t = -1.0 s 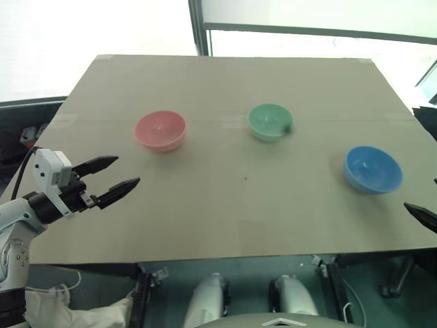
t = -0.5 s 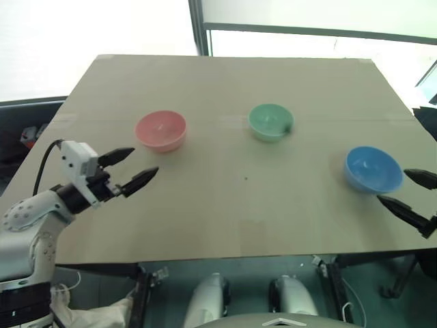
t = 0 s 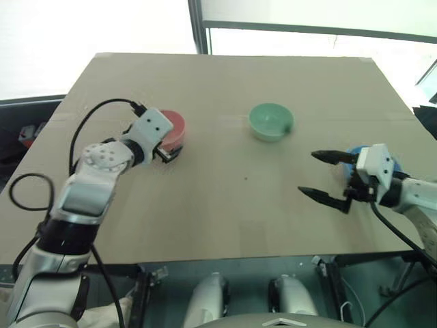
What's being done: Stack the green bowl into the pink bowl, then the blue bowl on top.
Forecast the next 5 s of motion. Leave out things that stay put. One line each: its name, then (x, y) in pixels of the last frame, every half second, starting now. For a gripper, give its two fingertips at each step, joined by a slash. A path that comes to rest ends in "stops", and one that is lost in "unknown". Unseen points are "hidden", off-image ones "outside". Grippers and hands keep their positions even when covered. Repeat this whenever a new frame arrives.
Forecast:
pink bowl: (160, 131) (156, 127) (235, 148) (263, 172) (256, 172) (254, 173) (254, 173) (258, 171) (259, 168) stops
green bowl: (271, 122) (271, 122) (271, 122) (271, 122) (266, 120) (272, 117) (276, 115) (271, 135) (261, 166) stops
blue bowl: (373, 169) (373, 169) (373, 169) (373, 169) (367, 167) (365, 166) (365, 166) (374, 168) (375, 169) (374, 169) (379, 170)
left gripper: (161, 133)/(183, 146) (171, 135)/(182, 143) (239, 168)/(243, 176) (262, 183)/(258, 204) (222, 148)/(233, 178) (198, 142)/(216, 166) (186, 137)/(209, 156) (192, 137)/(214, 153) (203, 136)/(223, 155) (211, 138)/(228, 160) (210, 139)/(227, 160)
right gripper: (311, 154)/(298, 187) (291, 152)/(280, 186) (315, 156)/(298, 187) (328, 151)/(306, 180) (302, 118)/(291, 148) (285, 128)/(278, 143) (277, 136)/(273, 142) (282, 136)/(277, 156) (320, 144)/(308, 171) (369, 165)/(347, 173) (361, 163)/(343, 169)

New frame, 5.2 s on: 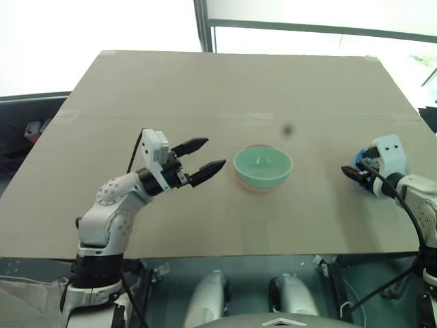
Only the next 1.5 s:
blue bowl: (380, 171) (338, 150) (272, 144) (262, 163)
right gripper: (358, 162)/(341, 167) (322, 153)/(312, 161) (262, 156)/(253, 172) (247, 169)/(240, 192)

